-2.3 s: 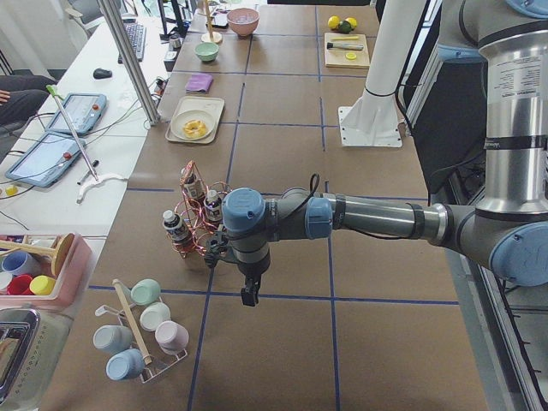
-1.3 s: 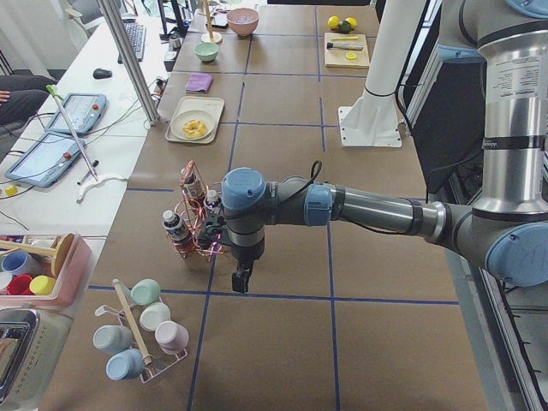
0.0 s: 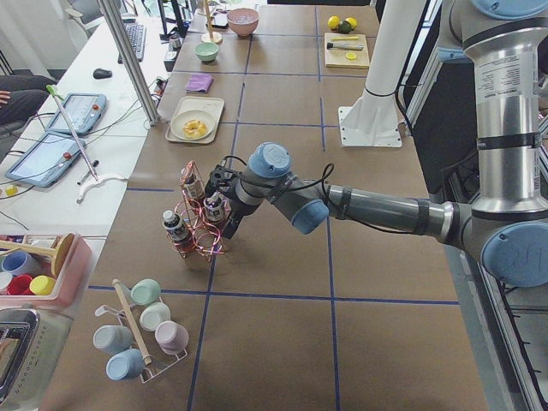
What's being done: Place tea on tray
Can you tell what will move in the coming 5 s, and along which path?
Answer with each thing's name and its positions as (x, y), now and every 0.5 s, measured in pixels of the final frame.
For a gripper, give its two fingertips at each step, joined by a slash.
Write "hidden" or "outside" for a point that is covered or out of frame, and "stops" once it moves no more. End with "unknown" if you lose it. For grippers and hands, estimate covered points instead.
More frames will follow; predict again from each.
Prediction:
tea bottle with white cap: (214, 211) (214, 211) (214, 211) (214, 211) (214, 211) (214, 211) (216, 208) (214, 204) (210, 199) stops
tea bottle with white cap: (177, 231) (177, 231) (177, 231) (177, 231) (177, 231) (177, 231) (182, 232) (186, 232) (190, 231) (183, 232) (181, 233)
robot's left gripper: (225, 234)/(236, 209) (217, 213)/(226, 189) (210, 205)/(218, 183) (208, 203)/(214, 183) (206, 206)/(211, 190) (206, 205)/(210, 192) (207, 200)/(209, 192) (206, 192)/(208, 185) (197, 190)/(200, 182) (193, 192)/(196, 185) (191, 187)/(195, 180)

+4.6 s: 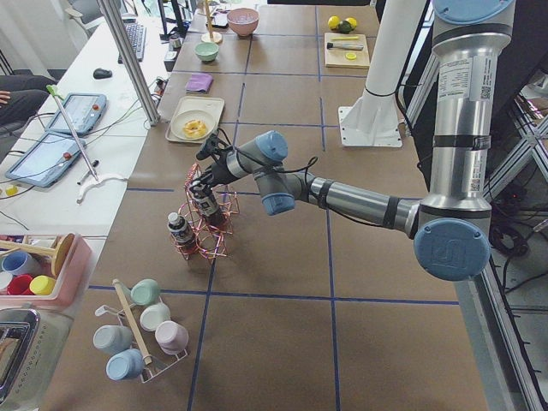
tea bottle with white cap: (207, 203) (207, 201) (206, 199) (210, 197) (221, 196) (230, 180) (234, 163) (235, 147) (239, 127) (246, 108) (246, 104)
robot's left gripper: (191, 191)/(195, 183) (191, 186)/(195, 179) (190, 184)/(194, 176) (193, 185)/(197, 177) (203, 185)/(207, 176) (213, 168)/(216, 159) (216, 152)/(219, 142) (217, 136)/(219, 128) (226, 111)/(227, 104) (239, 91)/(239, 85) (239, 84)/(239, 79)

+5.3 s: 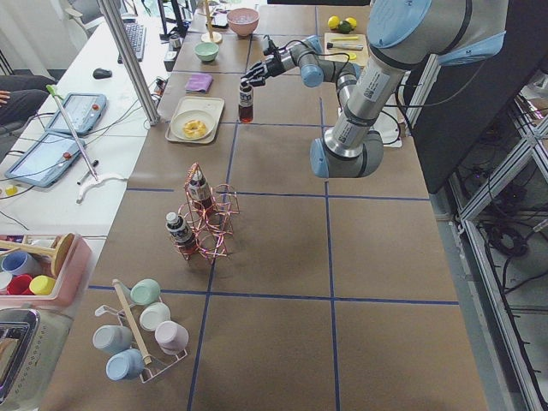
robot's left gripper: (241, 86)/(241, 81) (245, 90)/(245, 85) (246, 91)/(246, 85) (250, 83)/(250, 70) (256, 82)/(259, 66) (255, 110)/(258, 94) (260, 142)/(264, 127) (255, 174)/(263, 157) (255, 181)/(260, 162) (252, 183)/(257, 163) (253, 191)/(256, 170)
robot's right gripper: outside outside (284, 0)/outside outside outside outside outside (271, 2)/outside (261, 13)/(258, 9) (256, 29)/(256, 24) (256, 46)/(257, 39)

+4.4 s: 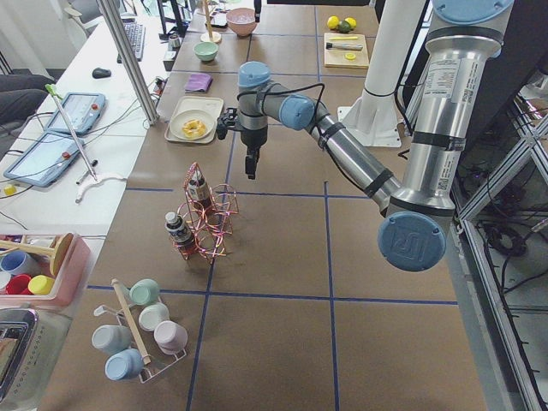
robot's left gripper: (253, 179)/(257, 160) (253, 190)/(256, 170) stops
robot's right gripper: (257, 24)/(256, 20) (255, 41)/(256, 34) (250, 61)/(252, 52) (240, 81)/(244, 70) (243, 90)/(246, 80) (244, 93)/(246, 83) stops

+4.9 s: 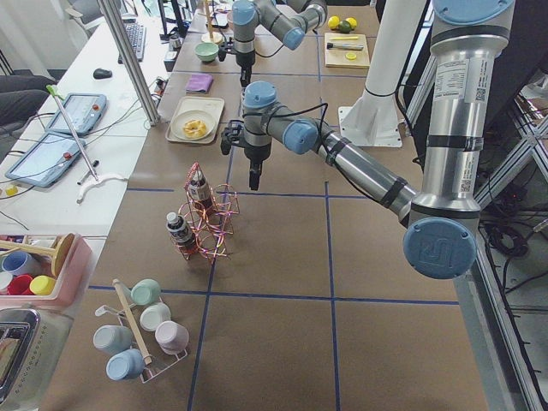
tea bottle with white cap: hidden hidden (224, 90) (217, 89) (208, 87) (203, 88) stops
robot's left gripper: (254, 190)/(257, 169) (254, 190)/(258, 169) (254, 189)/(258, 169) (254, 189)/(257, 168) (253, 187)/(257, 167) (253, 186)/(256, 166) (253, 186)/(256, 165) (253, 186)/(257, 165) (255, 188)/(259, 167) (255, 197)/(262, 176) (245, 230)/(255, 207)
robot's right gripper: (246, 93)/(247, 88) (238, 83)/(239, 79) (226, 74)/(227, 69) (207, 69)/(209, 65) (197, 69)/(199, 65) (198, 73)/(199, 69) (198, 79)/(201, 71) (193, 64)/(199, 53) (214, 39)/(216, 28) (250, 18)/(246, 9) (279, 2)/outside

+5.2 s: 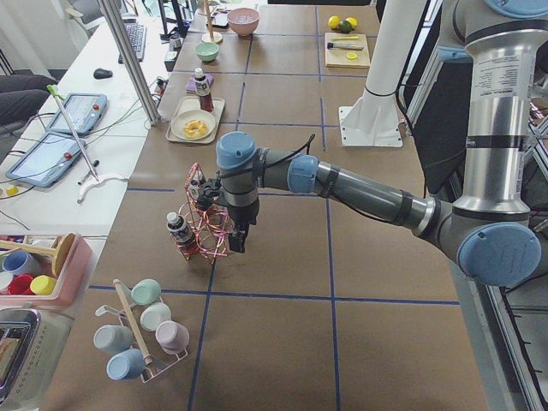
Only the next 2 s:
robot's left gripper: (241, 250)/(252, 225) (247, 297)/(257, 267) (251, 304)/(260, 273) stops

